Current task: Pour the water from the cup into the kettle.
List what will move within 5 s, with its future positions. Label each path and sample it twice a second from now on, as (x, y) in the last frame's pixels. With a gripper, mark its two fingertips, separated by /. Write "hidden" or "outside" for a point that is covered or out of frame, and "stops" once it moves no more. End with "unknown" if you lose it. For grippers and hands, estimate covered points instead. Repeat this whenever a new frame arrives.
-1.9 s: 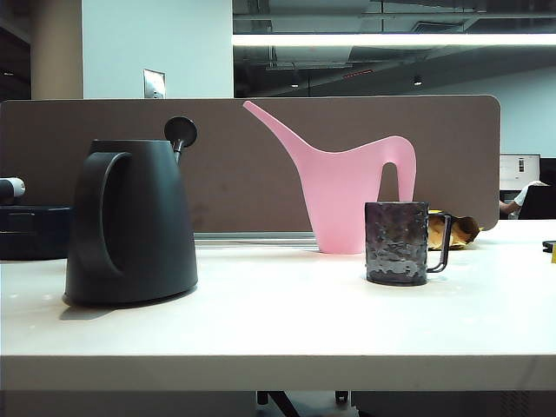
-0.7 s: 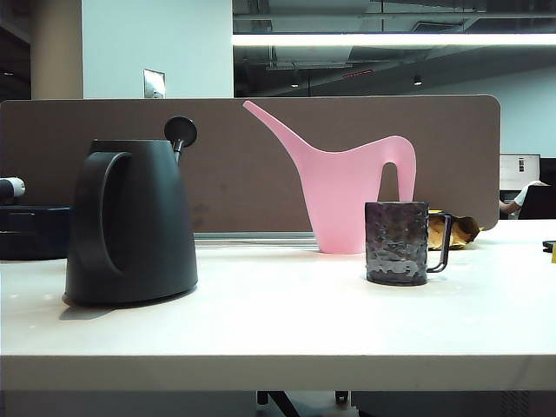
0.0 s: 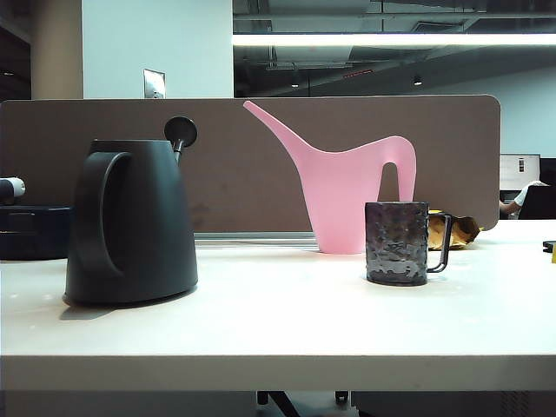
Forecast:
dark textured glass cup: (400, 243) (400, 243) (400, 243) (400, 243) (400, 243) (401, 243) (403, 240) (401, 224) (401, 170) (362, 78) (313, 26)
robot's right gripper: outside (530, 40)/outside (467, 159)/(509, 175) (451, 229)/(489, 241) (441, 236)/(479, 246) (430, 236)/(463, 245) (415, 255)/(436, 260) (423, 241)/(424, 242) (426, 186)/(428, 186) (386, 89)/(387, 89) (341, 35)/(342, 35)

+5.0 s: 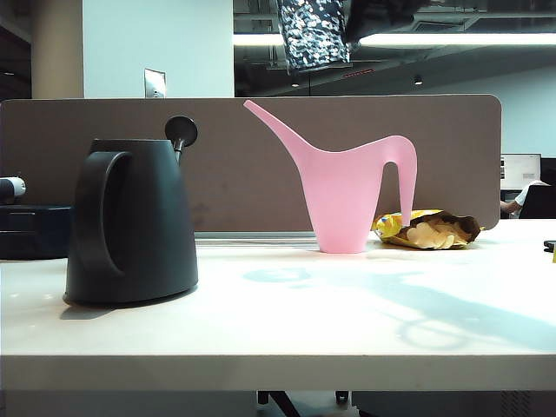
dark textured glass cup: (316, 25) (259, 44) (218, 68) (205, 82) (184, 92) (180, 104) (178, 104) (176, 102) (167, 101) stops
robot's right gripper: (342, 36)/(344, 36) (290, 43)/(291, 43) (237, 63)/(238, 62) (233, 69)/(233, 68) (198, 73)/(198, 72) (185, 73)/(185, 72) (180, 72)/(180, 71) (174, 71)/(174, 69) (162, 68)/(162, 67) stops

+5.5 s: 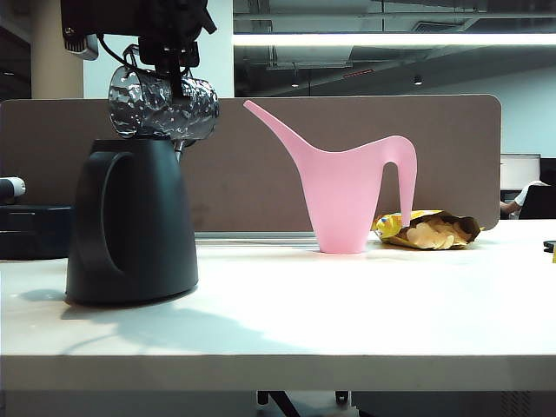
dark textured glass cup: (164, 101) (173, 96) (211, 50) (290, 0) (321, 82) (343, 143) (354, 200) (356, 235) (360, 241) stops
robot's right gripper: (161, 68)/(161, 66) (163, 68)/(162, 66) (198, 9)/(198, 8) outside (353, 90)/(354, 90) (378, 162)/(380, 162) (382, 212)/(384, 212) (387, 249)/(389, 249) (393, 255)/(409, 256) (396, 252)/(424, 252) (420, 223)/(450, 222)

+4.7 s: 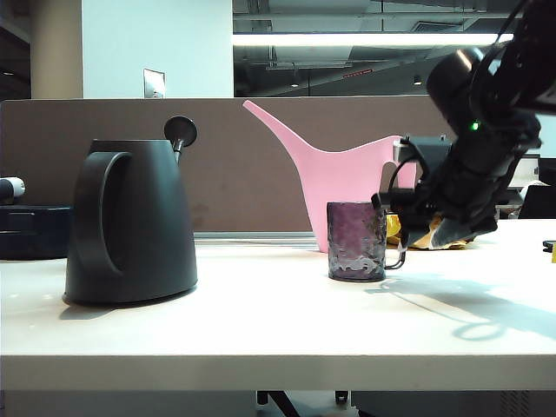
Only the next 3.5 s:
robot's right gripper: (401, 245)/(429, 245) (452, 180)/(464, 179) outside outside outside outside outside unknown

